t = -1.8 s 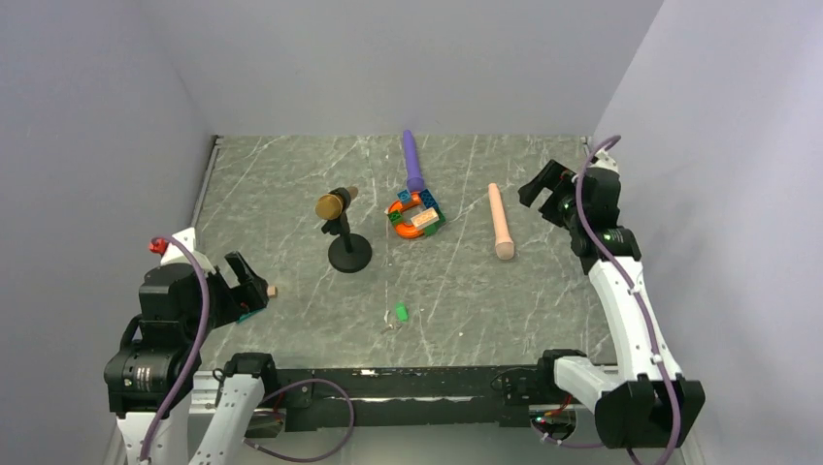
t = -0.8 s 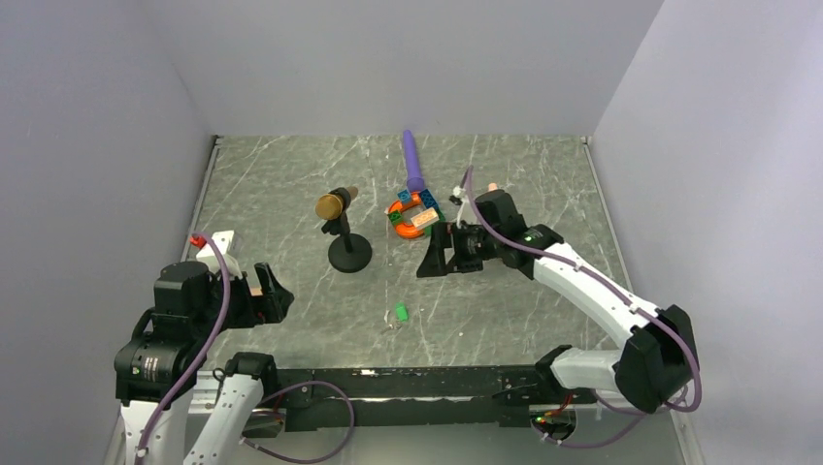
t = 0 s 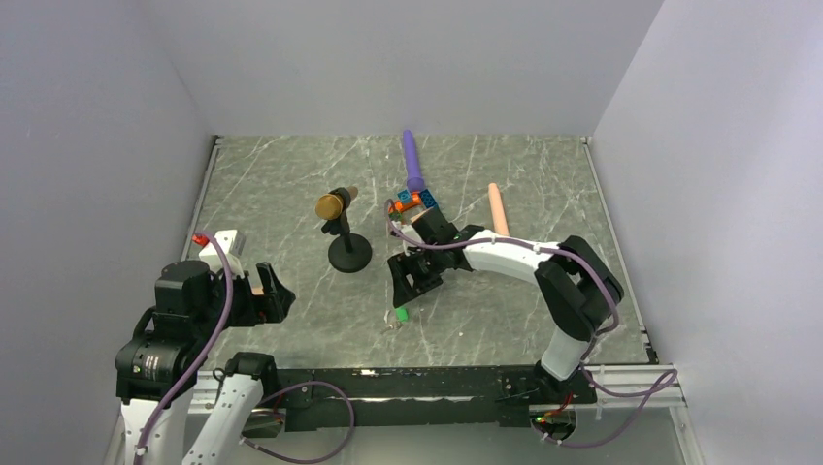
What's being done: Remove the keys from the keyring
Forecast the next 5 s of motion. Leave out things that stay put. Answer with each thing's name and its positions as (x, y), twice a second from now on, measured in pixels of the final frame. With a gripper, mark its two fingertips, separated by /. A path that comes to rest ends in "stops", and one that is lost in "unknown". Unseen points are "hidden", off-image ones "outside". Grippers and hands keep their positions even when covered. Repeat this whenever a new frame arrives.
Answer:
green key tag: (401, 312) (401, 312) (399, 312) (387, 257) (377, 210) (370, 195) (368, 188) (367, 183) (363, 180) stops
metal keyring with key: (391, 322) (391, 322) (387, 325) (384, 274) (377, 230) (368, 218) (365, 215) (366, 212) stops
robot's left gripper: (254, 296)/(293, 294) (251, 295)/(291, 294) (249, 294)/(289, 292) (232, 260)/(275, 261) (262, 196)/(297, 214) (314, 136)/(327, 161) (340, 154)/(332, 183) (361, 172)/(342, 199) (374, 195)/(353, 220) (378, 204)/(361, 223) (375, 207)/(364, 220)
robot's right gripper: (395, 306)/(412, 297) (395, 311)/(406, 305) (397, 309)/(397, 309) (383, 260)/(383, 260) (379, 202)/(379, 202) (371, 193)/(371, 193) (375, 177)/(375, 177) (372, 175)/(372, 175) (369, 172)/(369, 172) stops

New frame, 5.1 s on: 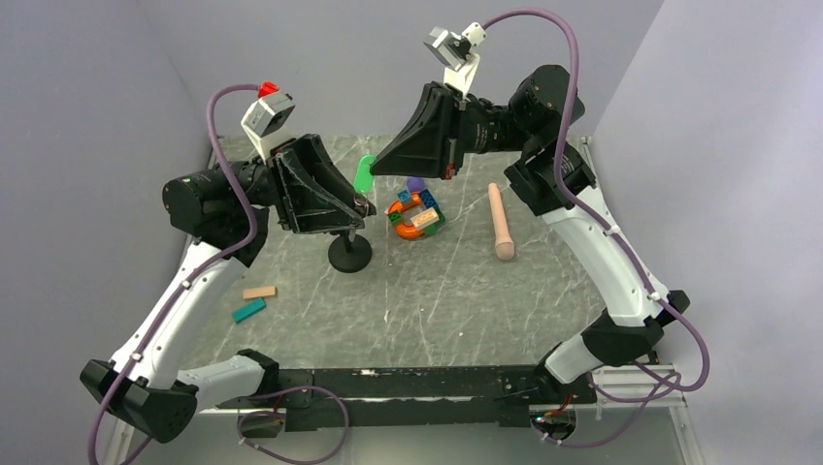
green key tag: (365, 173) (372, 171) (378, 176) (393, 194) (388, 191) (378, 183) (377, 197) (379, 192) stops
metal keyring with key: (363, 207) (366, 207) (373, 208) (377, 206) (377, 204) (377, 199) (378, 208) (379, 202) stops
robot's left gripper: (374, 209)/(365, 219) (372, 213)/(367, 219) (375, 212)/(375, 212) (377, 207)/(377, 207) (377, 203)/(377, 203) (376, 194)/(376, 194) (377, 209)/(377, 209) (379, 202)/(379, 202) stops
robot's right gripper: (370, 166)/(370, 166) (377, 164)/(376, 164) (384, 169)/(384, 169) (395, 183)/(385, 158) (401, 179)/(400, 168) (394, 191)/(393, 188) (384, 195)/(386, 197) (382, 202)/(386, 206) (381, 197)/(385, 201) (381, 182)/(384, 186) (381, 181)/(383, 183)

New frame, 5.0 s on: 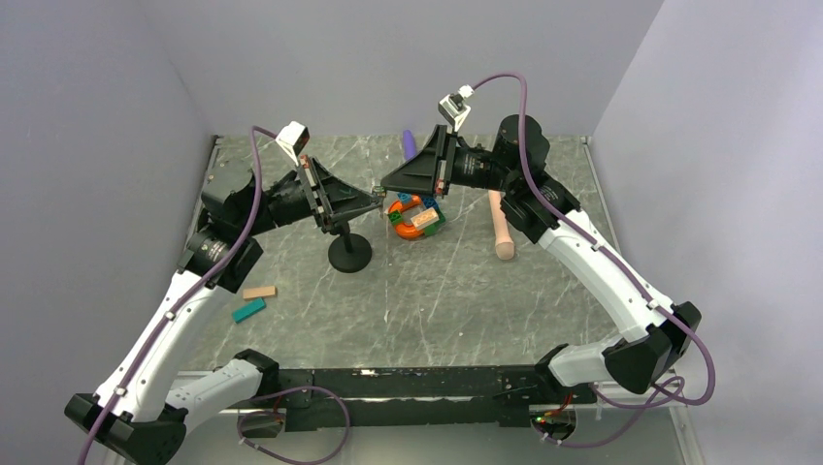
green key tag: (381, 190) (379, 186) (379, 180) (387, 165) (421, 133) (445, 117) (445, 117) (443, 113) (443, 111) (444, 113) (441, 124)
metal keyring with key: (379, 197) (381, 197) (384, 193) (396, 174) (423, 144) (438, 130) (441, 129) (445, 123) (446, 120) (444, 123) (441, 133)
robot's left gripper: (380, 200)/(380, 200) (381, 202)/(381, 202) (382, 201)/(382, 201) (381, 184)/(387, 176) (379, 156)/(382, 159) (403, 150)/(409, 150) (424, 134)/(432, 135) (438, 127)/(444, 127) (443, 119)/(446, 119) (447, 120)/(447, 120) (441, 136)/(441, 136)
robot's right gripper: (382, 181)/(383, 183) (380, 181)/(381, 182) (380, 181)/(380, 181) (390, 164)/(390, 164) (424, 116)/(424, 116) (457, 117)/(457, 117) (458, 114)/(458, 114) (456, 110)/(456, 110) (453, 111)/(453, 111) (453, 108)/(453, 108) (448, 124)/(448, 124)

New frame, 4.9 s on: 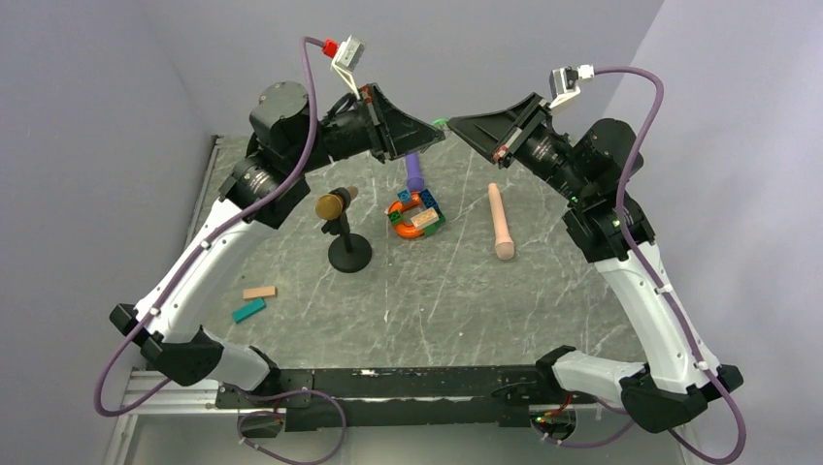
green key tag: (441, 122) (439, 136) (438, 148) (437, 157) (435, 172) (427, 206) (423, 222) (415, 230) (417, 226) (419, 193) (415, 166)
metal keyring with key: (441, 131) (440, 146) (441, 157) (440, 165) (437, 181) (430, 215) (425, 223) (425, 225) (429, 222) (428, 185) (422, 155)
robot's left gripper: (443, 133)/(443, 133) (438, 148)/(438, 148) (438, 160)/(438, 160) (438, 167)/(439, 168) (426, 180)/(441, 186) (384, 172)/(397, 182) (411, 192)/(413, 207) (423, 214)/(423, 218) (426, 215)/(426, 215) (425, 170)/(425, 170) (411, 140)/(411, 140)
robot's right gripper: (449, 121)/(449, 121) (448, 135)/(448, 135) (448, 147)/(448, 147) (447, 155)/(447, 155) (443, 163)/(443, 163) (432, 198)/(432, 198) (426, 214)/(426, 214) (424, 211)/(424, 211) (417, 210)/(428, 204) (433, 173)/(438, 166) (428, 136)/(431, 132)

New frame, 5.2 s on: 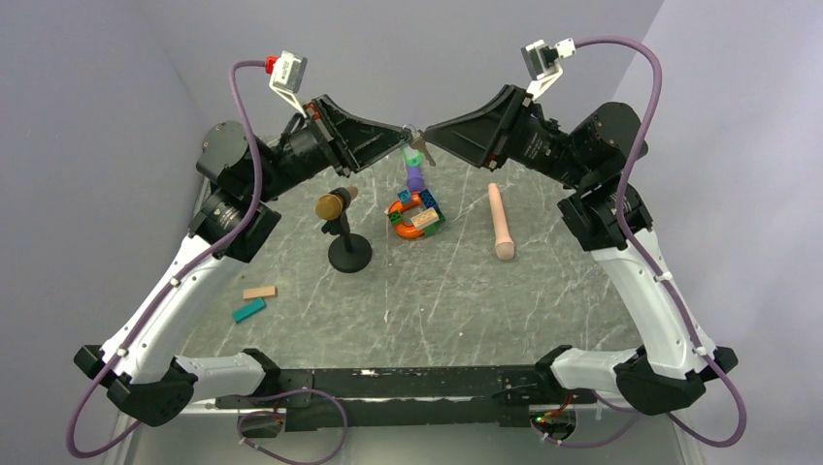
green key tag: (413, 154) (410, 149) (410, 157) (412, 179) (417, 199) stops
metal keyring with key: (419, 143) (419, 136) (424, 147) (430, 172) (434, 191) (437, 196) (437, 197) (437, 197) (434, 197) stops
robot's left gripper: (409, 132)/(409, 132) (407, 124)/(407, 124) (407, 128)/(411, 133) (375, 134)/(387, 161) (406, 161)/(410, 179) (419, 172)/(419, 187) (425, 178)/(426, 189) (424, 178)/(425, 188) stops
robot's right gripper: (424, 131)/(425, 128) (416, 128)/(417, 127) (416, 129)/(416, 129) (422, 167)/(422, 167) (427, 183)/(427, 183) (429, 188)/(429, 188) (429, 190)/(429, 190) (430, 189)/(430, 189) stops

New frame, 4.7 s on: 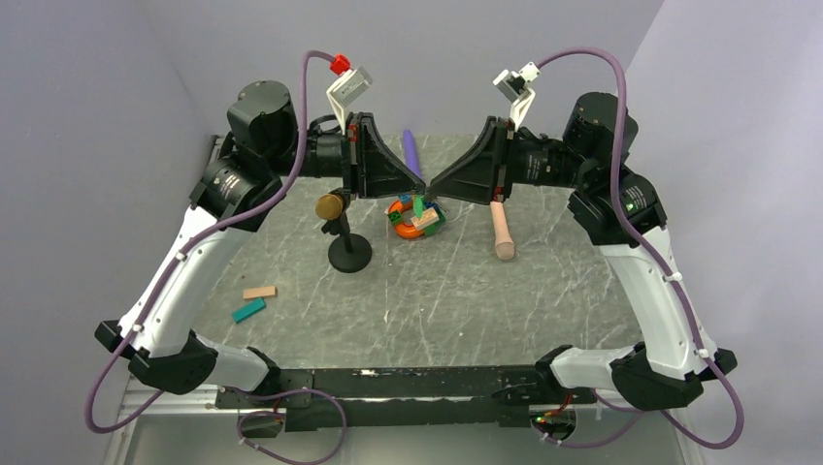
green key tag: (418, 206) (419, 203) (418, 199) (416, 199) (416, 198) (412, 204) (408, 202) (405, 196) (406, 190) (383, 219) (387, 257)
metal keyring with key: (430, 198) (428, 196) (428, 193) (427, 193) (427, 193) (424, 196) (423, 197) (422, 193) (421, 188) (413, 175) (407, 168)
robot's left gripper: (424, 186)/(424, 186) (424, 184)/(424, 184) (424, 180)/(424, 180) (421, 177)/(421, 177) (421, 176)/(421, 176) (418, 185)/(418, 185) (416, 184)/(416, 184) (411, 174)/(411, 174) (411, 169)/(411, 169) (377, 153)/(378, 153) (374, 151)/(374, 151)
robot's right gripper: (429, 187)/(430, 182) (426, 188)/(427, 185) (425, 187)/(425, 185) (422, 189)/(423, 186) (423, 188)/(423, 188) (421, 186)/(422, 183) (415, 181)/(417, 177) (414, 182)/(415, 179) (413, 176)/(413, 176) (409, 160)/(409, 160) (399, 155)/(399, 155)

